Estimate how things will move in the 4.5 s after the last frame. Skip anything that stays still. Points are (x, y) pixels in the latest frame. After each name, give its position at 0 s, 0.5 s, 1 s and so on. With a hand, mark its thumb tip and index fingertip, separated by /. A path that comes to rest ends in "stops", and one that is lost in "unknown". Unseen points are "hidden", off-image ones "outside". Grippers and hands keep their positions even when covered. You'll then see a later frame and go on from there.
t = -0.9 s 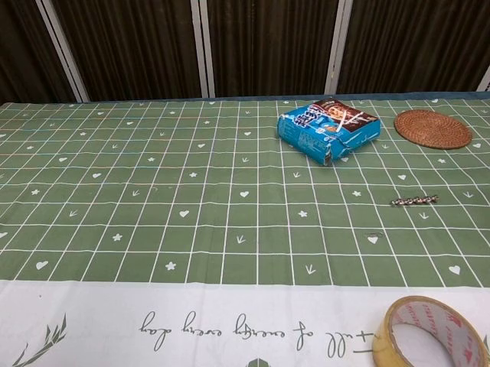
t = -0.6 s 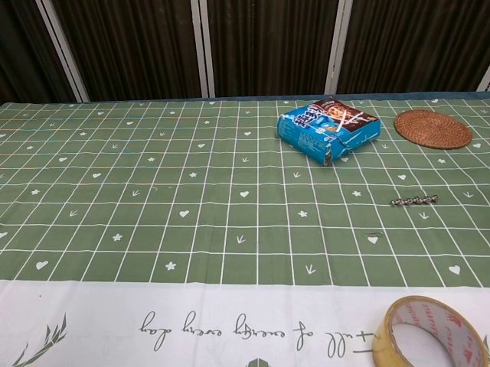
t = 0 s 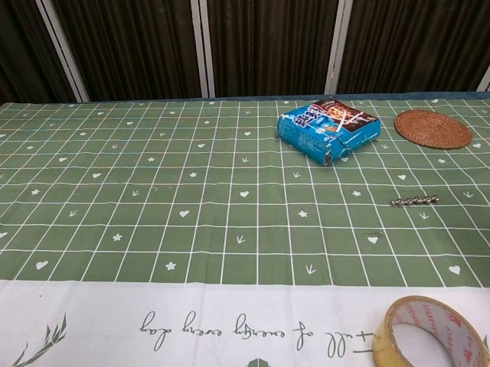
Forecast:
metallic beaded hair clip: (414, 201) (414, 201) (414, 201) (414, 201) (413, 200) (402, 195) (378, 186) (358, 188) (357, 200) (356, 208)
robot hand: outside (411, 191)/(401, 161) (396, 200)/(391, 181) (393, 204)/(391, 191) (393, 204)/(393, 197) (382, 194)/(383, 188) (365, 173)/(366, 167) (349, 169)/(352, 164) (347, 183)/(351, 178) (346, 192)/(350, 187)

